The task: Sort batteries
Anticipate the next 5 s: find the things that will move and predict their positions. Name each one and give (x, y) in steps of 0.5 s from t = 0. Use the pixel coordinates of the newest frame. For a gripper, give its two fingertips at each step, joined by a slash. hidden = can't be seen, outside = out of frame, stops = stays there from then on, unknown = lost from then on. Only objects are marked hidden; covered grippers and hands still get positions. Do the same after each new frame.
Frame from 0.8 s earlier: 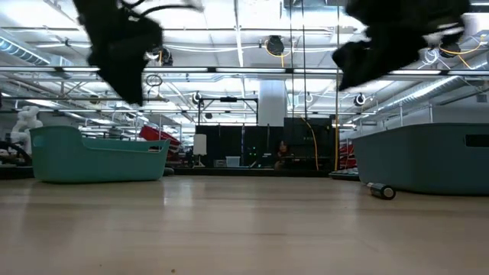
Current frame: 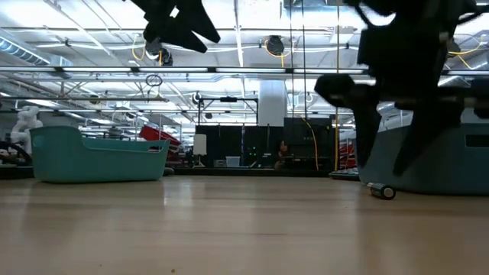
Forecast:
black cylindrical battery: (381, 191) (377, 191) (367, 99) hidden hidden hidden hidden hidden hidden hidden hidden
robot's left gripper: (208, 51)/(220, 41) (208, 50)/(220, 40) (204, 53)/(217, 43) (202, 56)/(215, 46) (203, 58)/(214, 50) (196, 49)/(193, 37) (165, 55)/(157, 37) (142, 43)/(126, 22) (121, 42)/(104, 23) (121, 61)/(107, 44) (125, 69)/(113, 50)
robot's right gripper: (390, 172)/(360, 163) (374, 204)/(370, 203) (363, 104)/(360, 103) (405, 110)/(392, 108) (362, 28)/(351, 34) outside/(353, 1) (377, 3)/(371, 9) (398, 1)/(396, 3) (393, 14)/(392, 15) (387, 27)/(386, 27) (380, 52)/(380, 52)

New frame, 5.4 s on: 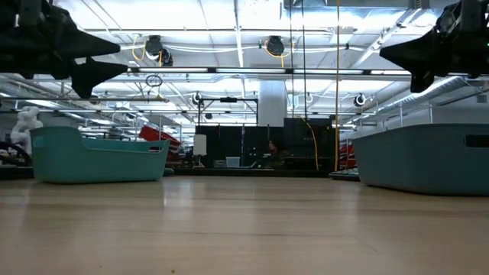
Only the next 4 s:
robot's left gripper: (128, 67)/(119, 48) (129, 69)/(124, 64) stops
robot's right gripper: (380, 52)/(380, 52) (378, 62)/(378, 62) stops

